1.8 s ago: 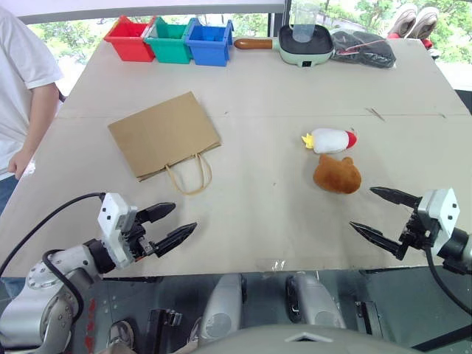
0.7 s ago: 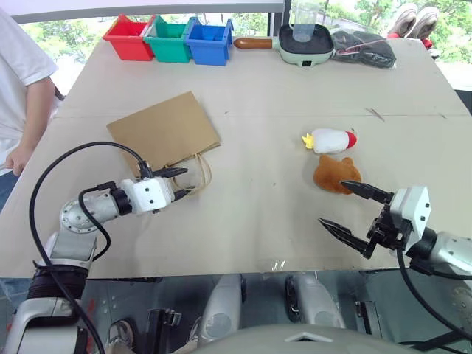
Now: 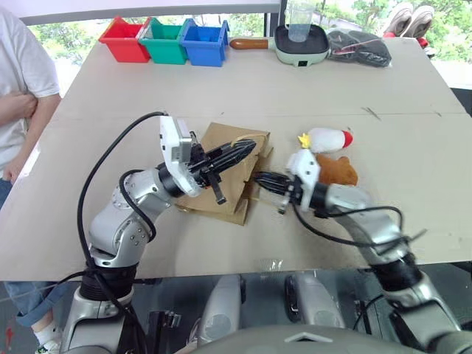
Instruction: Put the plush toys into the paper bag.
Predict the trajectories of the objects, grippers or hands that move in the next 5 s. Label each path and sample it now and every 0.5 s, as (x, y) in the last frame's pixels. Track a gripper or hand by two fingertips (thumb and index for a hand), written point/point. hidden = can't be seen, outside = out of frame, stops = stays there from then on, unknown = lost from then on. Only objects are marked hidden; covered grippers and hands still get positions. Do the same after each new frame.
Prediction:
brown paper bag: (224, 173) (216, 159) (213, 154) (214, 146) (216, 141) (222, 149) (228, 156) (228, 157) (223, 158) (219, 164) (215, 169)
brown bear plush: (334, 173) (330, 173) (330, 173) (332, 173) (333, 175) (298, 165) (248, 162) (268, 152) (301, 140) (274, 152) (247, 163)
left gripper: (254, 141)/(256, 145) (213, 88)/(215, 90) (200, 70)/(202, 72) (210, 81)/(213, 83) (220, 90)/(223, 92) (235, 100)/(237, 103) (255, 114)/(257, 117) (247, 113)/(250, 115) (234, 104)/(236, 107) (238, 106)/(240, 109) (242, 108)/(244, 111)
right gripper: (254, 175)/(253, 178) (231, 173)/(231, 178) (228, 165)/(230, 180) (256, 146)/(243, 174) (310, 158)/(295, 179) (304, 161)/(296, 172) (251, 157)/(246, 168) (273, 143)/(262, 159) (310, 128)/(295, 149) (279, 139)/(267, 163) (247, 150)/(240, 177)

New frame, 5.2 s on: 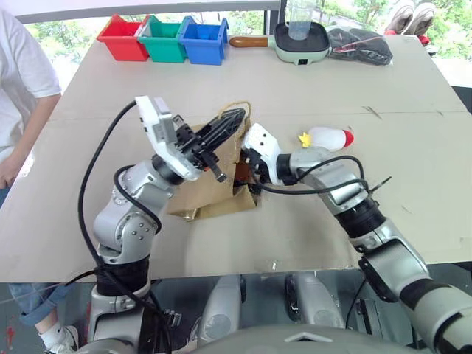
brown paper bag: (213, 171) (210, 161) (209, 148) (209, 154) (209, 154) (207, 153) (204, 150) (201, 148) (187, 157) (185, 162) (195, 168)
brown bear plush: (236, 168) (231, 158) (228, 144) (226, 153) (221, 153) (218, 150) (217, 150) (215, 148) (198, 161) hidden hidden
white plush with red and yellow ends: (325, 139) (325, 139) (325, 139) (325, 139) (324, 139) (320, 139) (231, 141) (235, 131) (212, 152) (212, 148) (221, 153)
left gripper: (243, 108)/(246, 111) (232, 87)/(234, 90) (227, 59)/(230, 62) (214, 99)/(216, 101) (196, 99)/(198, 101) (181, 92)/(184, 94) (174, 92)/(177, 94) (176, 97)/(179, 99) (186, 102)/(190, 104) (195, 100)/(197, 102) (206, 88)/(209, 90)
right gripper: (235, 155)/(229, 183) (238, 154)/(233, 178) (243, 152)/(237, 168) (257, 142)/(246, 163) (293, 125)/(276, 151) (322, 132)/(315, 145) (237, 132)/(229, 145) (238, 124)/(232, 136) (217, 145)/(210, 156) (215, 142)/(209, 154) (215, 152)/(213, 165)
human hand on the right: (0, 183)/(7, 187) (0, 183)/(5, 189) (0, 184)/(4, 190) (18, 155)/(22, 161) (44, 113)/(48, 119) (41, 115)/(45, 120) (46, 114)/(50, 118) (41, 117)/(46, 121) (32, 127)/(37, 132) (0, 180)/(5, 186) (3, 182)/(6, 189)
human hand on the left: outside (15, 91)/(23, 97) (25, 101)/(33, 105) (27, 102)/(35, 105) outside outside outside outside outside (26, 97)/(32, 101) (26, 100)/(32, 104)

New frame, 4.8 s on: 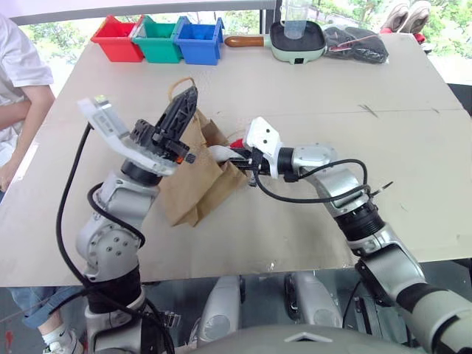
brown paper bag: (198, 170) (192, 167) (189, 165) (186, 164) (187, 157) (196, 141) (211, 135) (231, 138) (237, 137) (235, 135) (240, 134)
white plush with red and yellow ends: (221, 153) hidden hidden (215, 175) (213, 165) (214, 143) (223, 133) (238, 130) (241, 126) (236, 122) (240, 120)
left gripper: (194, 86)/(197, 88) (224, 90)/(227, 92) (194, 88)/(197, 90) (163, 85)/(168, 88) (145, 75)/(149, 78) (129, 52)/(133, 54) (141, 59)/(150, 63) (172, 87)/(189, 93) (192, 130)/(213, 146) (202, 149)/(230, 166) (205, 145)/(231, 163)
right gripper: (227, 148)/(223, 161) (198, 158)/(198, 172) (231, 162)/(222, 175) (265, 166)/(246, 177) (265, 146)/(247, 151) (248, 89)/(241, 93) (263, 82)/(256, 89) (300, 108)/(285, 122) (270, 145)/(263, 158) (237, 159)/(235, 164) (256, 158)/(249, 171)
human hand on the right: (0, 185)/(3, 192) (7, 177)/(10, 184) (15, 163)/(18, 171) (24, 149)/(26, 158) (27, 143)/(29, 153) outside outside (24, 145)/(26, 153) (27, 143)/(29, 151) stops

